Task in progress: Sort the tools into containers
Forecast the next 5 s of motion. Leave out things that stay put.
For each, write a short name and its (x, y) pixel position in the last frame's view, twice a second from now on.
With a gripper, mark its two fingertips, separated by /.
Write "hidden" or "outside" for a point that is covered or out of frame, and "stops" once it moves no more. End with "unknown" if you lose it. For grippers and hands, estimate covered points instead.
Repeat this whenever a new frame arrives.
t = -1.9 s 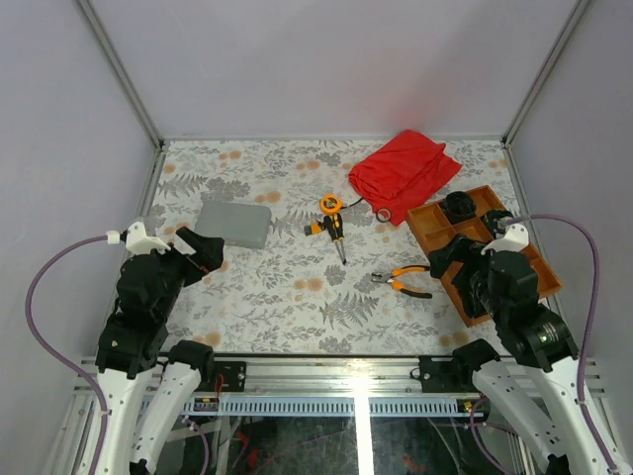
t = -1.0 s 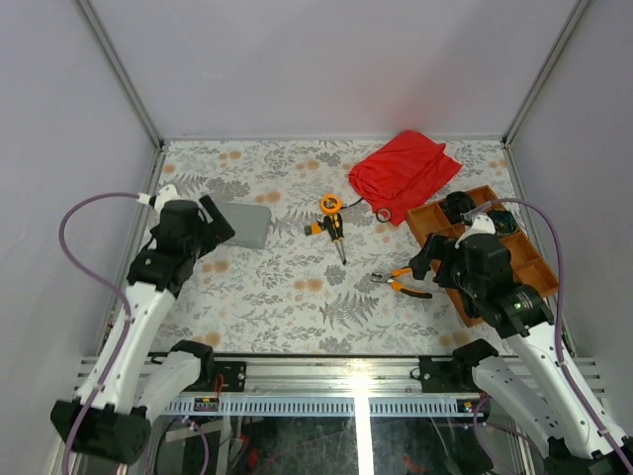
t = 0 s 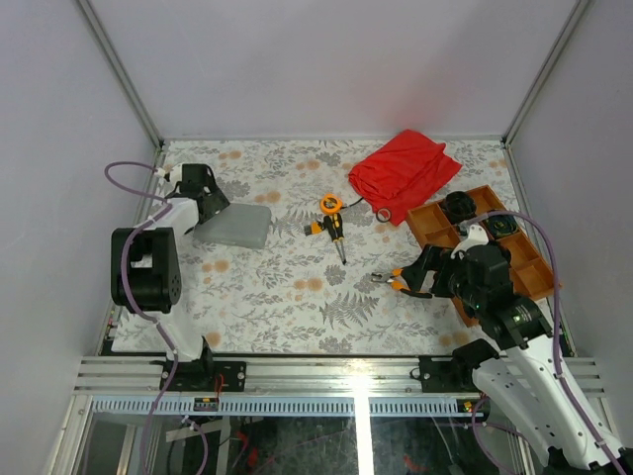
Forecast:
grey plastic tool case: (232, 224) (232, 224) (237, 227) (253, 243) (279, 281) (297, 297) (297, 297) (297, 297) (298, 298) (301, 299) (305, 301)
robot's left gripper: (189, 223)/(215, 204) (191, 206)/(218, 190) (196, 212)/(222, 198) (217, 225)/(244, 214) (253, 259)/(282, 255) (265, 239)/(298, 233) (236, 251)/(267, 238) (236, 287)/(262, 269) (247, 310)/(272, 291) (263, 308)/(283, 293) (280, 295)/(299, 285)
robot's right gripper: (402, 272)/(432, 274) (402, 275)/(432, 277) (401, 276)/(430, 278) (401, 276)/(430, 278) (399, 280)/(427, 281) (396, 280)/(424, 283) (383, 276)/(410, 280) (339, 287)/(365, 282) (317, 293)/(339, 282) (311, 296)/(326, 287) (320, 309)/(334, 306)

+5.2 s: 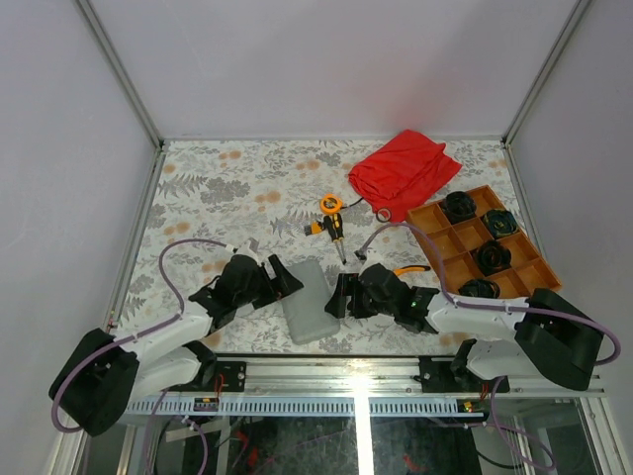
grey plastic tool case: (308, 302) (306, 302) (305, 302) (305, 301) (307, 300) (308, 298) (308, 298) (309, 299) (313, 300) (319, 301) (325, 303)
robot's left gripper: (280, 293)/(302, 283) (264, 298)/(287, 287) (256, 307)/(282, 293) (257, 303)/(282, 289) (273, 304)/(294, 290) (284, 304)/(299, 289) (295, 304)/(308, 291) (305, 302)/(312, 295) (297, 291)/(308, 287) (313, 306)/(328, 308) (316, 303)/(332, 309)
robot's right gripper: (326, 307)/(346, 305) (311, 296)/(338, 289) (307, 297)/(329, 292) (311, 294)/(326, 293) (316, 291)/(329, 292) (317, 290)/(328, 292) (317, 290)/(328, 292) (319, 290)/(331, 293) (344, 287)/(367, 287) (374, 277)/(399, 275) (383, 275)/(409, 267)

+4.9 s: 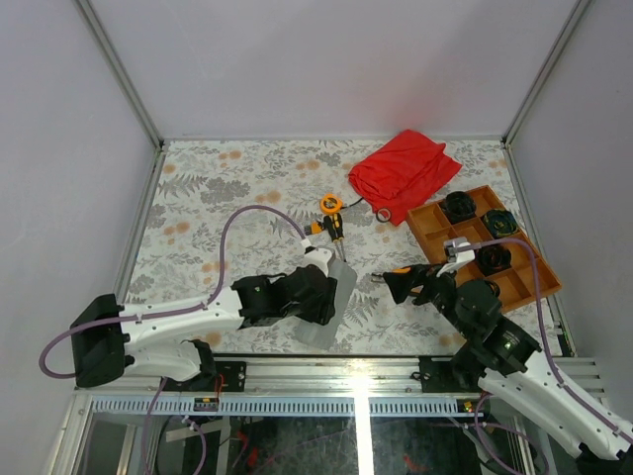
robot's left gripper: (317, 304)/(333, 310) (315, 298)/(330, 307) (316, 293)/(328, 306) (314, 290)/(323, 306) (311, 292)/(317, 310) (312, 301)/(317, 319) (314, 304)/(317, 323) (314, 303)/(317, 322) (309, 300)/(313, 319) (304, 283)/(315, 326) (298, 296)/(305, 340)
robot's right gripper: (384, 273)/(410, 266) (369, 283)/(392, 265) (352, 303)/(362, 269) (354, 321)/(351, 282) (357, 330)/(350, 290) (360, 311)/(362, 268) (343, 312)/(340, 275) (340, 313)/(337, 284) (336, 310)/(333, 286) (341, 303)/(339, 280) (344, 300)/(343, 276)

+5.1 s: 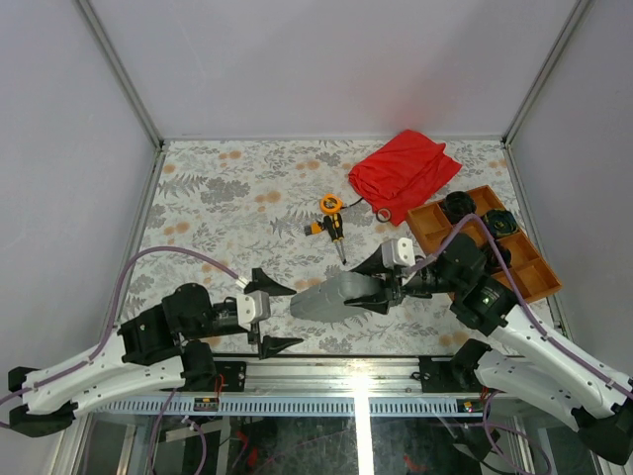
grey plastic tool case: (336, 297) (338, 300) (340, 304) (328, 302) (318, 296) (313, 292) (309, 297) (311, 310) stops
robot's left gripper: (299, 296)/(305, 340) (313, 295)/(318, 334) (314, 304)/(316, 325) (300, 301)/(304, 321) (295, 297)/(299, 314) (289, 292)/(293, 309) (292, 287)/(299, 319) (298, 295)/(304, 329) (290, 272)/(317, 298) (269, 269)/(302, 271) (286, 275)/(311, 276)
robot's right gripper: (344, 301)/(343, 276) (350, 316)/(343, 289) (353, 312)/(349, 285) (365, 309)/(367, 272) (388, 285)/(406, 254) (385, 289)/(403, 259) (385, 290)/(403, 260) (385, 293)/(403, 263) (374, 289)/(397, 275) (354, 314)/(373, 309) (333, 331)/(345, 330)

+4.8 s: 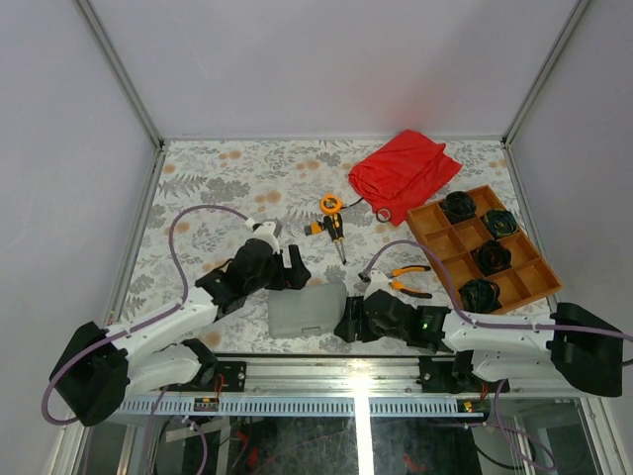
grey plastic tool case: (309, 310) (310, 300) (311, 290) (310, 290) (309, 290) (307, 290) (308, 289) (310, 288) stops
robot's left gripper: (281, 271)/(309, 272) (286, 287)/(308, 289) (289, 304)/(310, 305) (270, 299)/(297, 294) (274, 291)/(303, 283) (276, 294)/(305, 286) (284, 291)/(307, 285) (285, 290)/(307, 284) stops
robot's right gripper: (335, 330)/(350, 328) (332, 315)/(343, 316) (323, 283)/(334, 284) (328, 278)/(344, 278) (329, 285)/(341, 285) (324, 292)/(334, 293) (330, 283)/(341, 284) (329, 277)/(339, 277) stops

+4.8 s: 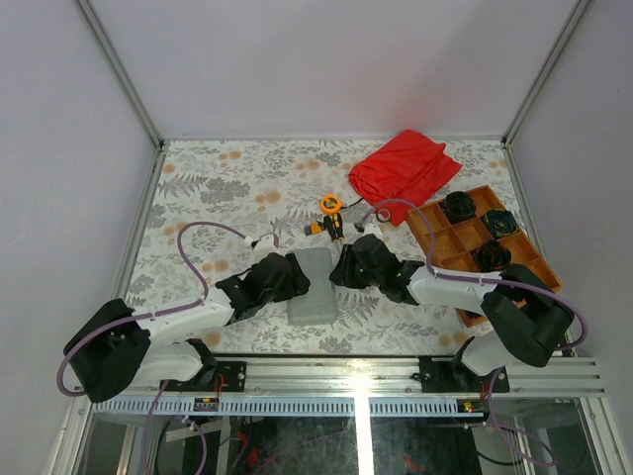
grey plastic tool case: (312, 286) (312, 285) (314, 284) (322, 278) stops
robot's left gripper: (287, 287)/(307, 282) (288, 286)/(308, 281) (288, 285)/(307, 280) (296, 277)/(311, 272) stops
robot's right gripper: (332, 276)/(339, 277) (335, 278)/(343, 279) (336, 275)/(344, 276) (348, 270)/(351, 270) (376, 279)/(380, 279) (353, 273)/(361, 273) (346, 268)/(354, 268) (348, 269)/(354, 269) (351, 270)/(357, 271) (352, 268)/(363, 270) (348, 273)/(358, 274)

